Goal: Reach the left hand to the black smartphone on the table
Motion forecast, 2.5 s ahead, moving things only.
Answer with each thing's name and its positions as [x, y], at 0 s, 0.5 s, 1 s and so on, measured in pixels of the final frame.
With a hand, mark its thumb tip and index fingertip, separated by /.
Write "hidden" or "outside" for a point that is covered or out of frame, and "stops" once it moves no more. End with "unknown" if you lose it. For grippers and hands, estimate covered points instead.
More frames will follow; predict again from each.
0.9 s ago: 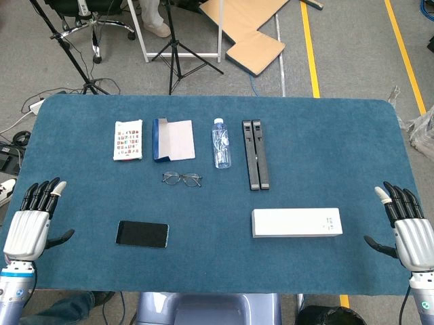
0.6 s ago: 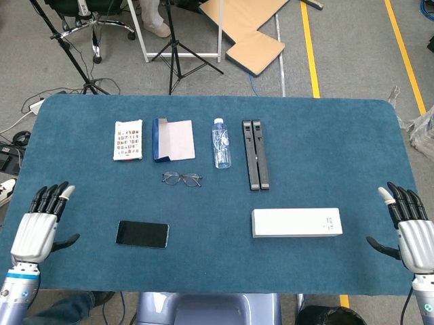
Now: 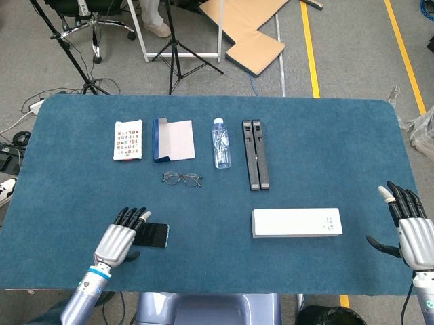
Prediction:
black smartphone: [142, 234] [142, 234] [142, 234] [142, 233] [138, 233] [144, 221]
left robot hand: [138, 253]/[149, 213] [142, 250]/[154, 211] [142, 249]/[153, 209] [140, 248]/[152, 217] [137, 245]/[149, 225] [144, 230]/[157, 209]

